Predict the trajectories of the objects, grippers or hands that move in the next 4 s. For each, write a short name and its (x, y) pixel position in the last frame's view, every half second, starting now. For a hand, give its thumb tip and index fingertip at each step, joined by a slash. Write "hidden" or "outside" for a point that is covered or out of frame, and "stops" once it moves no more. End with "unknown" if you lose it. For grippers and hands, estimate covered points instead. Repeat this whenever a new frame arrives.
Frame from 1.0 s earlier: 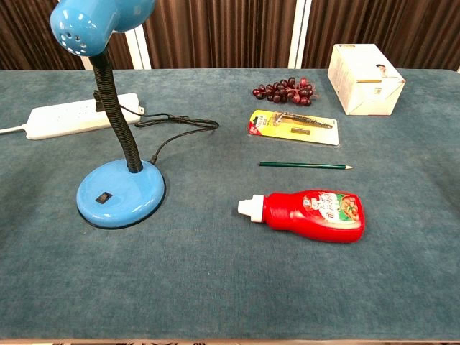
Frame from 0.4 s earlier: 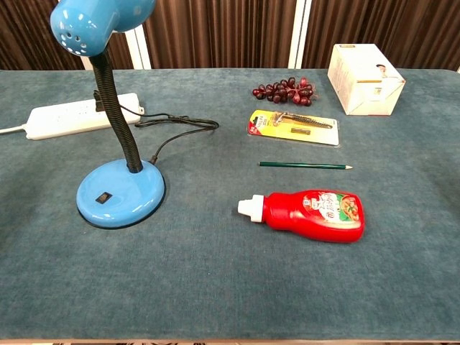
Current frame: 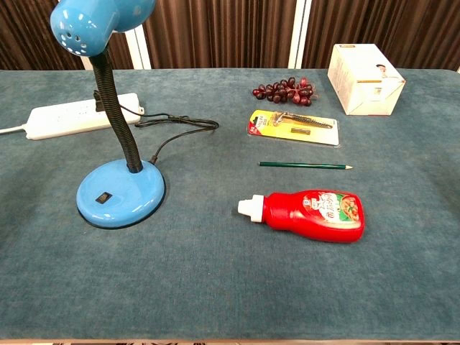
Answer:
left hand: outside outside (0, 176)/(19, 126) (19, 216)/(64, 170) (45, 226)/(91, 183) (57, 237)/(103, 195) (61, 237)/(108, 196) (55, 213)/(96, 171) outside

